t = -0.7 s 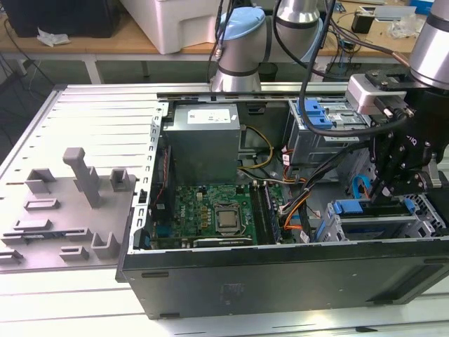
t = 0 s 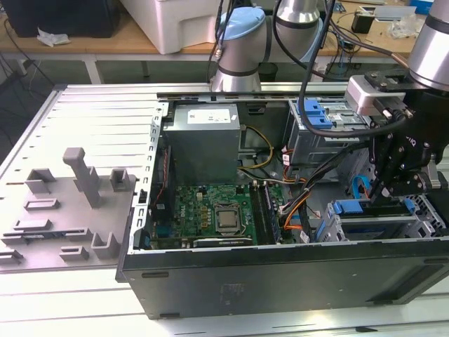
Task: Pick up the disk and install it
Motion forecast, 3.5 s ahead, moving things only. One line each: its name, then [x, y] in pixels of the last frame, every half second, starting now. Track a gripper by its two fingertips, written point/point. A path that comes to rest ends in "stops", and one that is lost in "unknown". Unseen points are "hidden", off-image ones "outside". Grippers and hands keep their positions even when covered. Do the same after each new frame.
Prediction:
gripper: [378, 196]/[380, 200] [377, 196]/[380, 200] [377, 196]/[380, 200] [377, 196]/[379, 200] [374, 191]/[383, 205] [374, 191]/[383, 205] [376, 187]/[385, 201] [374, 182]/[383, 196]

